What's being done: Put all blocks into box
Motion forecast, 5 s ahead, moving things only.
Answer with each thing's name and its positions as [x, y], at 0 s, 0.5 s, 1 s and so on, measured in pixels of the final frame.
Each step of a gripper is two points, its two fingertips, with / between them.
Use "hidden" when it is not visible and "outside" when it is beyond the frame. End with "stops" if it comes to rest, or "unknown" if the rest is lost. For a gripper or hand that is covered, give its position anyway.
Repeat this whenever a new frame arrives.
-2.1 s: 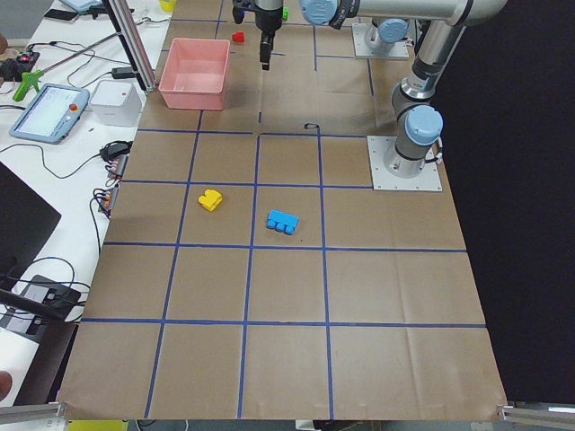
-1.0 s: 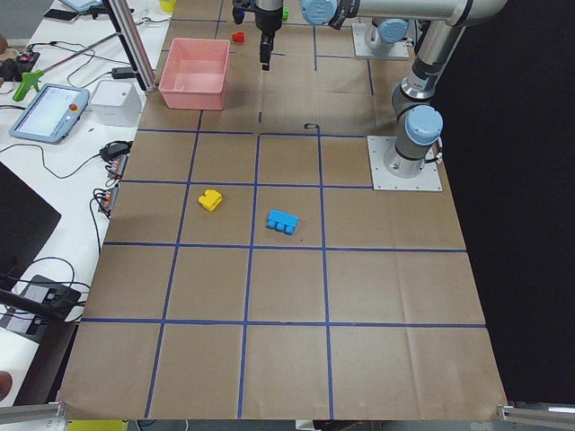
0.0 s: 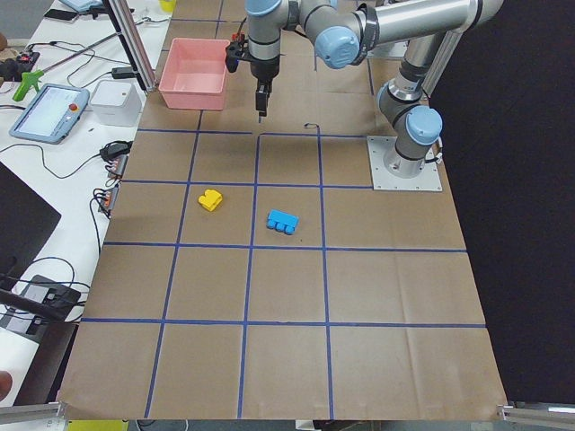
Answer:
blue block: [282, 222] [282, 222] [282, 222] [282, 222] [282, 222] [282, 222] [282, 222] [282, 222] [282, 223] [277, 216] [264, 190]
green block: hidden hidden hidden [281, 13] [281, 13] [281, 13] [281, 13] [281, 13] [280, 11] [271, 10] [246, 8]
robot's left gripper: [263, 116]/[268, 94] [278, 177]/[285, 152] [281, 194]/[294, 171] [274, 213]/[287, 191] [276, 221]/[287, 200] [275, 229]/[285, 207] [276, 232]/[286, 211] [274, 233]/[285, 212] [275, 230]/[283, 215] [269, 230]/[276, 216] [254, 210]/[262, 196]
robot's right gripper: outside outside outside [273, 4]/outside [276, 11]/[275, 0] [281, 11]/[281, 1] [283, 14]/[283, 4] [283, 17]/[283, 7] [282, 17]/[282, 10] [278, 6]/outside outside

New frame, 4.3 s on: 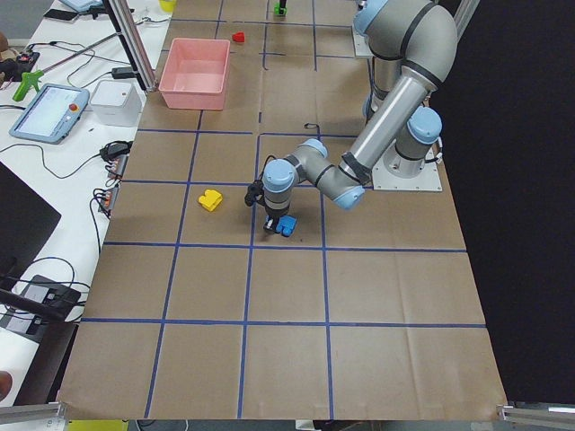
blue block: [281, 224] [268, 199] [255, 173] [238, 145] [218, 115] [204, 85] [201, 69] [203, 68] [205, 76] [208, 87] hidden
green block: [279, 10] [254, 9] [229, 8] [212, 28] [201, 65] [196, 84] stops
robot's left gripper: [273, 230]/[280, 216] [258, 223]/[265, 208] [248, 186]/[254, 170] [235, 160]/[237, 144] [211, 127]/[213, 112] [200, 96]/[200, 83] [198, 75]/[197, 64] [201, 78]/[200, 67] [198, 74]/[197, 58] [190, 69]/[191, 50] [194, 104]/[194, 83]
robot's right gripper: [280, 13]/[281, 6] outside [241, 1]/outside [212, 33]/[204, 29] [207, 43]/[195, 37] [207, 31]/[195, 24] [221, 1]/outside [234, 10]/[230, 1] [242, 29]/[239, 18] [243, 35]/[240, 24] [242, 38]/[239, 28]

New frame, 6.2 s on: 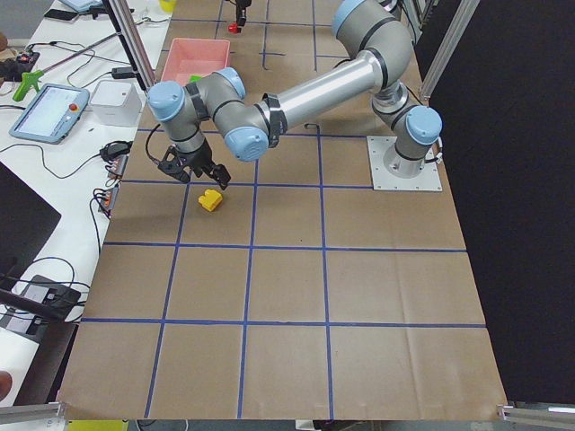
yellow block: [210, 199] [210, 199] [210, 199] [210, 199] [210, 199] [210, 199] [210, 201] [209, 202] [202, 187] [192, 165] [185, 126]
red block: [234, 28] [215, 28] [196, 28] [200, 39] [207, 52] [213, 63] [213, 63] [213, 63] hidden hidden hidden
robot's left gripper: [225, 188]/[202, 177] [214, 189]/[190, 181] [209, 193]/[187, 185] [215, 199]/[193, 190] [221, 200]/[200, 191] [224, 201]/[203, 192] [223, 202]/[205, 195] [221, 202]/[207, 196] [215, 199]/[201, 193] [205, 177]/[192, 167] [192, 129]/[184, 117]
robot's right gripper: [238, 32]/[238, 28] [225, 14]/[224, 10] [201, 28]/[198, 25] [198, 50]/[193, 46] [201, 48]/[191, 41] [206, 30]/[197, 20] outside outside outside stops

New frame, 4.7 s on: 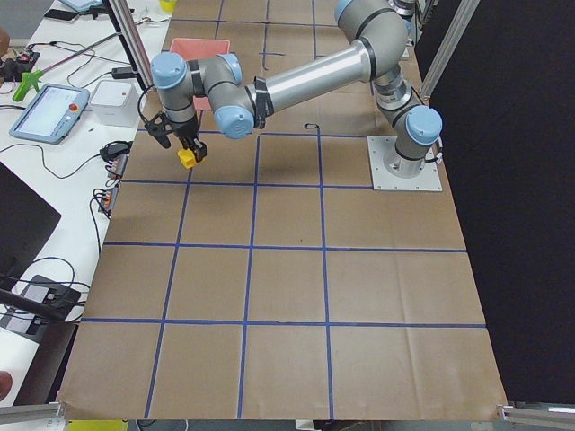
yellow block: [188, 157] [183, 107] [182, 72] [189, 77] [194, 82] [191, 86] [189, 90] stops
robot's left gripper: [200, 162]/[189, 151] [190, 109]/[184, 97] [189, 69]/[184, 57] [195, 65]/[191, 55] [192, 66]/[186, 52] [193, 61]/[185, 44] [208, 73]/[202, 55] [237, 79]/[238, 61] [252, 67]/[257, 49] [256, 63]/[262, 44] [260, 67]/[266, 48]

